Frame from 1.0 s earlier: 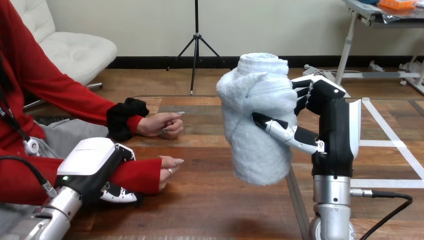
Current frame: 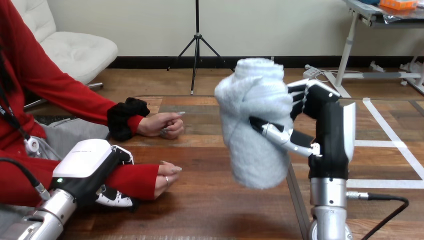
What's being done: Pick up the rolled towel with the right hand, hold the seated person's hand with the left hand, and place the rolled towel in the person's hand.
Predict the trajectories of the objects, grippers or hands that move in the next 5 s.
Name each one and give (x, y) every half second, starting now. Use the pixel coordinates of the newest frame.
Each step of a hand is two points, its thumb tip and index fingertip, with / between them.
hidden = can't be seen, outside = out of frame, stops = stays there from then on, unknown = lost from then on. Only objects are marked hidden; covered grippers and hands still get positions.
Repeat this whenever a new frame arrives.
rolled white towel: (256, 123) (255, 140) (254, 152) (252, 158) (246, 156) (238, 155) (223, 153) (207, 151) (197, 150) (200, 152) (207, 152)
left robot hand: (136, 204)/(132, 166) (136, 208)/(133, 170) (137, 213)/(135, 174) (139, 217)/(137, 178) (144, 220)/(142, 180) (148, 221)/(147, 180) (153, 217)/(151, 177) (157, 214)/(156, 174) (161, 211)/(160, 172) stops
right robot hand: (249, 121)/(276, 91) (248, 134)/(271, 108) (246, 144)/(267, 120) (243, 149)/(264, 127) (238, 147)/(258, 124) (230, 147)/(249, 122) (215, 148)/(234, 120) (201, 149)/(220, 118) (191, 151)/(211, 118) (197, 158)/(216, 121) (205, 157)/(226, 120)
human hand (silver ring) on the right: (181, 169)/(179, 176) (182, 174)/(187, 185) (183, 179)/(195, 195) (185, 184)/(201, 206) (190, 187)/(208, 212) (193, 187)/(213, 213) (194, 186)/(216, 211) (195, 184)/(219, 210) (195, 184)/(221, 209) (193, 188)/(219, 211) (191, 186)/(219, 213)

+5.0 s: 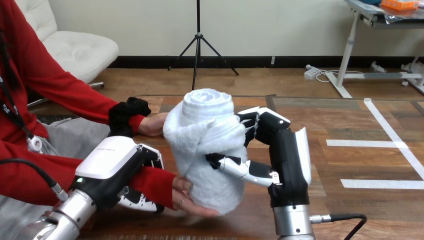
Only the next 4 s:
rolled white towel: (207, 152) (209, 145) (211, 141) (215, 140) (220, 138) (225, 136) (230, 134) (232, 132) (235, 130)
left robot hand: (163, 209)/(162, 171) (167, 202)/(166, 164) (170, 200)/(169, 162) (172, 200)/(172, 161) (177, 201)/(177, 157) (181, 202)/(181, 149) (185, 204)/(186, 135) (190, 203)/(185, 127) (195, 203)/(184, 119)
right robot hand: (205, 157)/(226, 120) (207, 151)/(231, 113) (209, 147)/(234, 109) (214, 144)/(238, 108) (219, 143)/(244, 107) (225, 142)/(249, 106) (233, 138)/(254, 103) (237, 138)/(256, 102) (242, 138)/(259, 101)
human hand (silver ring) on the right: (191, 186)/(219, 213) (188, 175)/(221, 210) (189, 170)/(223, 205) (194, 170)/(226, 198) (200, 169)/(230, 195) (204, 166)/(233, 193) (209, 163)/(236, 190) (211, 160)/(236, 187) (213, 157)/(237, 184)

